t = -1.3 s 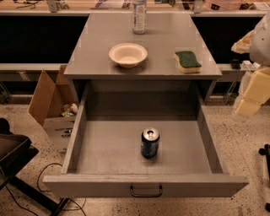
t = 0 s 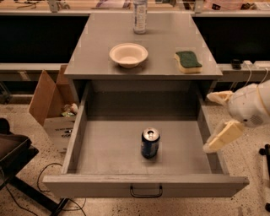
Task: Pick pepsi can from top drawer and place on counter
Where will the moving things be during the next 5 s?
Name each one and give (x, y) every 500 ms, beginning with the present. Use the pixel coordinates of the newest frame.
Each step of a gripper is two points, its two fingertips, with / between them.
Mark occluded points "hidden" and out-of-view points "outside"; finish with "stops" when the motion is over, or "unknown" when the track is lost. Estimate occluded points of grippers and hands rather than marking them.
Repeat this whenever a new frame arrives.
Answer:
blue pepsi can: (150, 143) (150, 143) (150, 143) (150, 143) (150, 143) (150, 143) (148, 143) (145, 143) (138, 134) (110, 91) (95, 67)
robot gripper with yellow fingers: (208, 96)/(205, 149) (193, 95)/(183, 141) (186, 96)/(174, 140) (180, 101)/(169, 144) (171, 108)/(161, 148) (162, 115)/(153, 152) (155, 121)/(147, 151) (149, 126)/(140, 149) (141, 118)/(132, 140) (114, 72)/(101, 96) (99, 48)/(84, 69)

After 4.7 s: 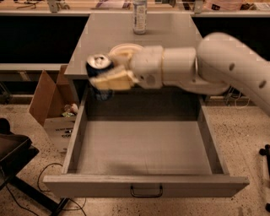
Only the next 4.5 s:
blue pepsi can: (101, 77) (92, 61) (83, 45) (78, 32) (80, 23) (85, 18) (97, 26) (106, 32) (107, 31) (110, 32)
robot gripper with yellow fingers: (105, 57)/(90, 81) (96, 43)/(80, 63) (86, 29)/(70, 45) (80, 18)/(65, 30) (82, 12)/(68, 20) (87, 9)/(73, 14) (99, 16)/(86, 21) (108, 21)/(95, 26) (111, 21)/(97, 26) (116, 20)/(98, 26)

